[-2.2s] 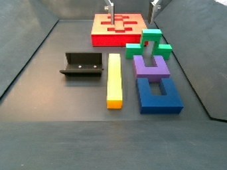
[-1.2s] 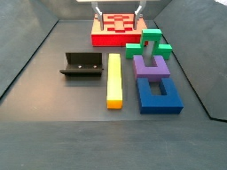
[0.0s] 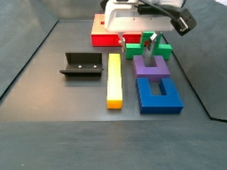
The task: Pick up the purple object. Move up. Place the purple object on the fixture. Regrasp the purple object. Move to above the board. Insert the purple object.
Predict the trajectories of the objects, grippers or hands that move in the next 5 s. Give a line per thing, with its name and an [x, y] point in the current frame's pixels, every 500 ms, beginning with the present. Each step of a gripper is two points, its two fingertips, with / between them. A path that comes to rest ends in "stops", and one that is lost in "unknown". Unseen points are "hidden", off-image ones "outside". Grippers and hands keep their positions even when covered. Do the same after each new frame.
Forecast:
purple U-shaped block: [151, 68] [151, 68] [151, 68] [152, 68] [152, 67] [154, 68] [155, 61] [156, 54] [145, 45] [134, 36] [122, 28]
gripper: [123, 50]/[147, 49] [124, 53]/[147, 52] [124, 59]/[147, 58] [124, 62]/[147, 61] [131, 61]/[141, 61] [133, 62]/[143, 62] [132, 60]/[142, 60] [133, 49]/[144, 49] [131, 46]/[143, 46] [113, 28]/[125, 29] [100, 19]/[113, 20]

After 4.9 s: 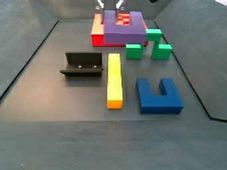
purple U-shaped block: [125, 28] [111, 29] [105, 26] [99, 26] [91, 25] [79, 22] [76, 36] [79, 51] [80, 53] [81, 55] [81, 55]
gripper: [102, 19]/[115, 20] [89, 21]/[103, 21] [82, 16]/[96, 16] [78, 16]/[91, 15] [69, 11]/[82, 9] [56, 7]/[70, 8] [59, 27]/[71, 27] [62, 40]/[74, 40] [64, 45]/[75, 45] [57, 45]/[82, 45] [44, 28]/[72, 29]

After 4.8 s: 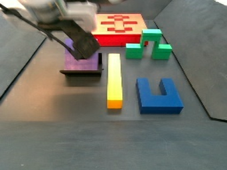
gripper: [51, 38]/[77, 38] [40, 15]/[69, 16] outside outside [58, 0]/[85, 1] [51, 6]/[79, 8] [47, 5]/[76, 10] [49, 16]/[78, 18] [52, 30]/[79, 31] [51, 38]/[78, 39] [54, 46]/[80, 47]

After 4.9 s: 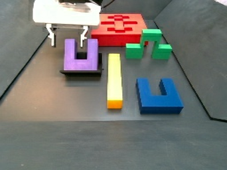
purple U-shaped block: [81, 55] [79, 55] [77, 55] [77, 55] [77, 55] [72, 43] [62, 9] hidden hidden hidden hidden
gripper: [54, 46]/[80, 47] [54, 48]/[80, 49] [61, 49]/[73, 49] [62, 49]/[73, 49] [61, 49]/[73, 49] [54, 39]/[67, 39] outside outside outside outside outside

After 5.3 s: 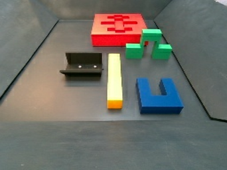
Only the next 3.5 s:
purple U-shaped block: hidden hidden [116, 0] [114, 1] [115, 4] [116, 7] [119, 11] [119, 13]
gripper: outside outside outside outside outside [103, 0]/[111, 0] [107, 3]/[115, 3] [106, 10]/[114, 11]

